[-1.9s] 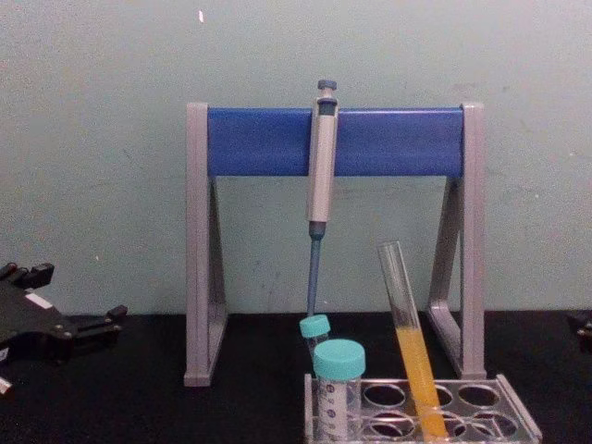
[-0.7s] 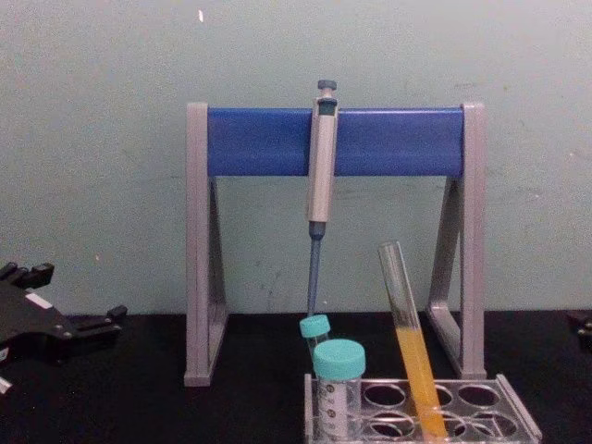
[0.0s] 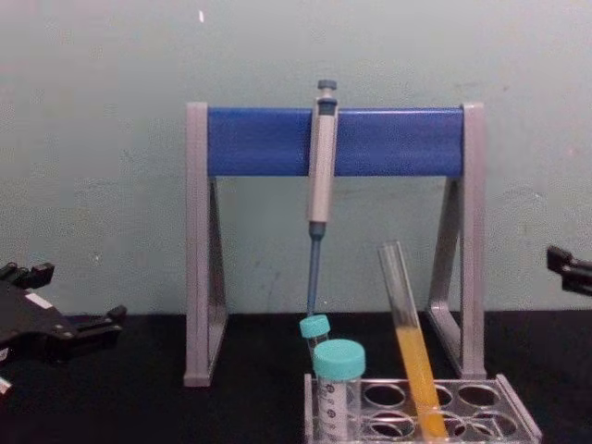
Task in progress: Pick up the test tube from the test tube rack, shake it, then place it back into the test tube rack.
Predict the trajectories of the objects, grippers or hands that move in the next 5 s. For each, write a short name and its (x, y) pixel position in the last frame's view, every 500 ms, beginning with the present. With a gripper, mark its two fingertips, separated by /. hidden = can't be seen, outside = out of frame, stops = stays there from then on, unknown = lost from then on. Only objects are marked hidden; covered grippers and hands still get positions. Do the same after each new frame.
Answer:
glass test tube with orange liquid: (413, 348) (413, 348) (413, 348) (413, 348) (413, 348) (413, 348) (413, 348) (414, 346) (417, 342) (438, 258) (475, 160)
robot's right gripper: (554, 256)/outside (481, 273)/(533, 217) (408, 300)/(454, 244) (376, 317)/(423, 273) (374, 329)/(421, 288) (375, 328)/(422, 287) (382, 319)/(412, 294) (395, 311)/(406, 302) (396, 310)/(406, 301) (427, 198)/(438, 192) (472, 118)/(485, 112)

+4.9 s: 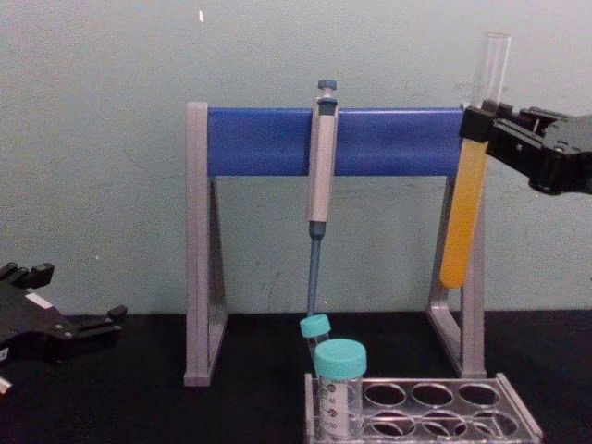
glass test tube with orange liquid: (475, 160) (476, 159) (507, 197) (527, 218) (503, 177) (477, 181) (532, 208) (513, 178) (483, 167) (493, 179) (489, 165)
robot's right gripper: (469, 119)/(482, 113) (471, 118)/(484, 112) (460, 135)/(467, 130) (527, 186)/(534, 174) (492, 128)/(504, 120) (465, 127)/(471, 124) (528, 178)/(532, 168) (510, 127)/(522, 118) (454, 113)/(462, 112) (517, 147)/(521, 140) (497, 127)/(507, 119)

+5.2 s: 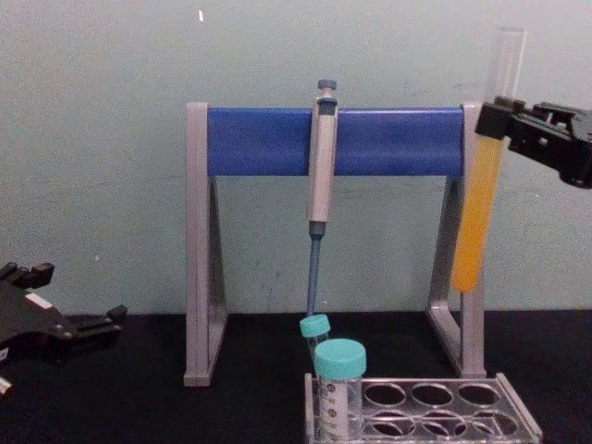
glass test tube with orange liquid: (487, 159) (474, 189) (462, 216) (444, 265) (437, 297) (433, 325) (430, 343) (429, 346) (428, 347) (424, 347) (419, 346)
robot's right gripper: (484, 115)/(493, 109) (469, 143)/(476, 137) (457, 170)/(465, 164) (437, 221)/(445, 214) (424, 264)/(432, 256) (417, 296)/(425, 287) (416, 303)/(424, 294) (416, 309)/(424, 300) (414, 311)/(423, 302) (413, 311)/(423, 300) (402, 321)/(429, 291)

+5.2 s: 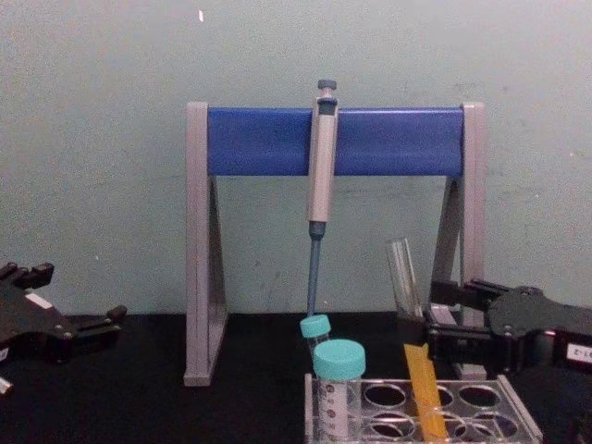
robot's right gripper: (400, 324)/(433, 288) (424, 249)/(464, 221) (515, 246)/(582, 221) (535, 338)/outside stops

